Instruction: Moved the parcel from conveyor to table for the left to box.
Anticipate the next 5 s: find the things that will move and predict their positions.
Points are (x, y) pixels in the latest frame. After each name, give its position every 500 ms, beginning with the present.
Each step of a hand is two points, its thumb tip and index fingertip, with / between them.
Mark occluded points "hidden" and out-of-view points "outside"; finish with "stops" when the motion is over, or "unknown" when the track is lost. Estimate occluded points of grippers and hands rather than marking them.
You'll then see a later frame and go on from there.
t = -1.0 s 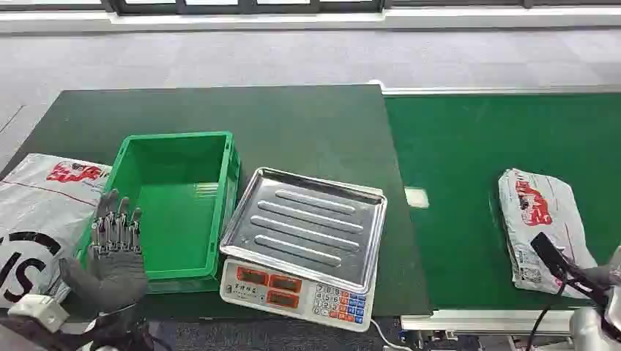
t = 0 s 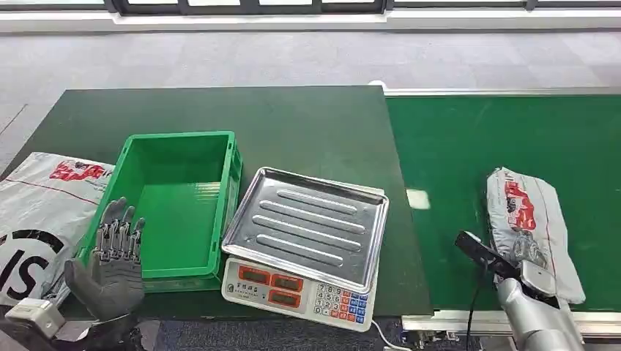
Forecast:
white parcel with red logo: (532, 236) (523, 234) (515, 232) (503, 197) (508, 142) (430, 123) (320, 130) (300, 143) (273, 182) (264, 216) (264, 216)
white parcel with small red print: hidden hidden hidden hidden hidden hidden (618, 195) (616, 199) (614, 207) (612, 213) (611, 221)
left robot hand: (70, 262)/(122, 199) (75, 255)/(127, 195) (75, 254)/(129, 196) (65, 268)/(121, 205) (56, 273)/(113, 208) (77, 247)/(131, 186) (104, 226)/(156, 171) (118, 219)/(169, 166) (119, 220)/(170, 170) (116, 227)/(166, 175) (173, 223)/(176, 173)
right robot hand: (497, 257)/(521, 231) (491, 255)/(513, 239) (486, 253)/(506, 243) (480, 226)/(490, 215) (483, 198)/(503, 184) (409, 184)/(428, 168) (321, 188)/(334, 166) (307, 197)/(317, 175) (300, 214)/(328, 160) (314, 225)/(353, 155) (356, 240)/(429, 159)
human hand: outside outside outside outside outside outside outside outside outside (519, 12)/(526, 16) (318, 12)/(324, 16)

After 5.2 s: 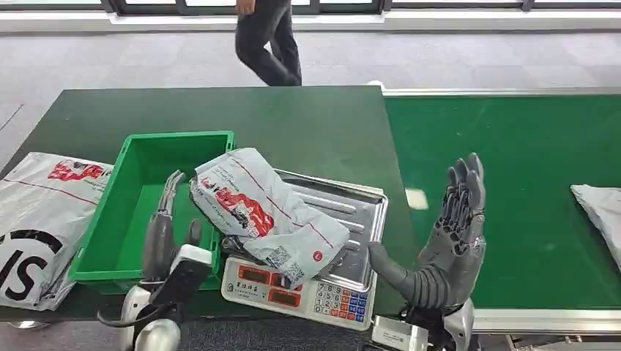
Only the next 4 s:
white parcel with red logo: (264, 216) (264, 216) (268, 216) (274, 212) (271, 210) (260, 204) (249, 199) (176, 178) (148, 194)
white parcel with small red print: (610, 224) (608, 231) (606, 238) (601, 244) (593, 246) (585, 246) (577, 246) (569, 247) (561, 247)
left robot hand: (196, 221)/(180, 172) (274, 230)/(249, 173) (289, 252)/(266, 188) (295, 258)/(280, 190) (295, 258)/(284, 191) (287, 249)/(278, 200) (278, 239)/(272, 208) (224, 207)/(206, 183) (191, 205)/(169, 189)
right robot hand: (373, 246)/(460, 160) (372, 243)/(452, 151) (361, 243)/(435, 151) (356, 239)/(428, 147) (353, 239)/(425, 146) (350, 237)/(421, 143) (346, 235)/(416, 140) (352, 239)/(423, 148) (353, 241)/(421, 149)
human hand: (238, 12)/(244, 16) (98, 38)/(94, 48) outside outside outside outside outside outside outside

